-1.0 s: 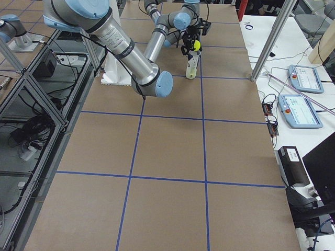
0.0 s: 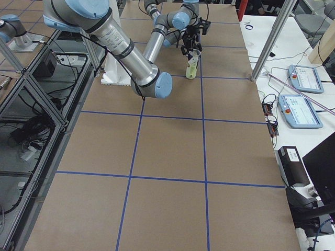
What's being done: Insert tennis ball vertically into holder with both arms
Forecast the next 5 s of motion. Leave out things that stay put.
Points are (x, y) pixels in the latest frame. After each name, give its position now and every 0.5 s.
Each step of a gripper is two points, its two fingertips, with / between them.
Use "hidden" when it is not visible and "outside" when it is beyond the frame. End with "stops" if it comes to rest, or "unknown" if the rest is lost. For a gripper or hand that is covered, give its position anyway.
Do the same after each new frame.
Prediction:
robot's left gripper: (199, 58)/(190, 60) (199, 58)/(190, 60) (200, 57)/(189, 59) (200, 53)/(189, 55) (204, 44)/(193, 47) (212, 32)/(202, 36) (216, 17)/(209, 20) (213, 8)/(209, 11) (206, 3)/(203, 7) (200, 0)/(197, 5) outside
robot's right gripper: (197, 43)/(192, 52) (202, 58)/(201, 67) (215, 78)/(218, 88) (221, 87)/(225, 98) (228, 109)/(233, 122) (227, 139)/(234, 155) (219, 155)/(224, 173) (217, 158)/(221, 175) (216, 159)/(220, 177) stops

